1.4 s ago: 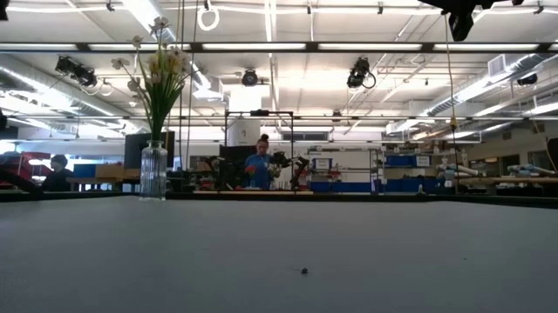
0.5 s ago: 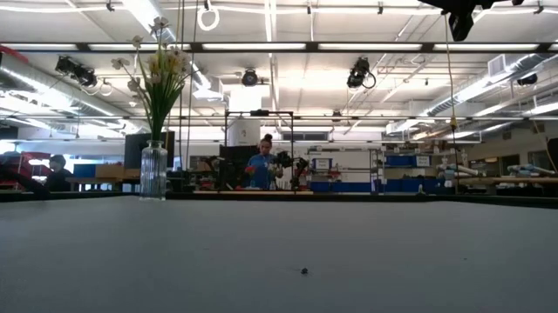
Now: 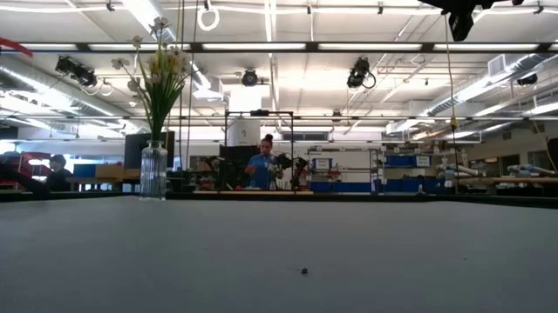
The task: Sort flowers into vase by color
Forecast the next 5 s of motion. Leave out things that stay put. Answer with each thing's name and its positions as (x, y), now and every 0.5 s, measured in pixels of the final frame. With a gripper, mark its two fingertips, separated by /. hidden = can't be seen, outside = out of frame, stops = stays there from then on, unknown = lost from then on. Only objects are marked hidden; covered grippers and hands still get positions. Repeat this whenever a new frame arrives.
red ribbon-like strip: (12, 45) (13, 43) (13, 41) (13, 40) (14, 32) (15, 20) (16, 11) (10, 9) (1, 7) hidden hidden

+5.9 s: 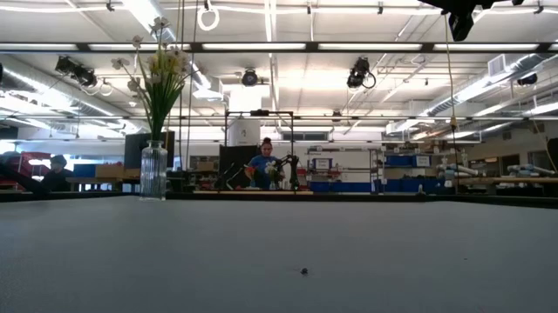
robot's left gripper: outside outside outside outside outside (189, 34)/(178, 20) (158, 65)/(146, 54) (144, 59)/(132, 49) (136, 63)/(123, 53) (139, 77)/(126, 68) (139, 79)/(126, 71)

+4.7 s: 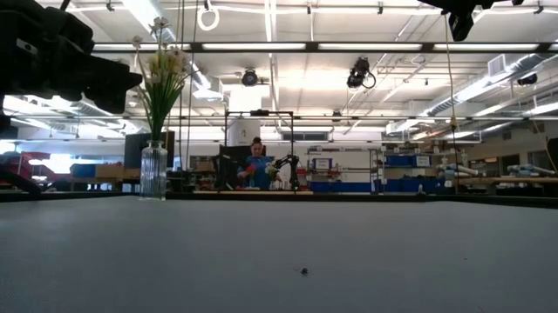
robot's right gripper: outside outside outside/(442, 4) (511, 1)/(503, 10) (493, 8)/(485, 17) (450, 32)/(445, 39) (448, 73)/(443, 78) stops

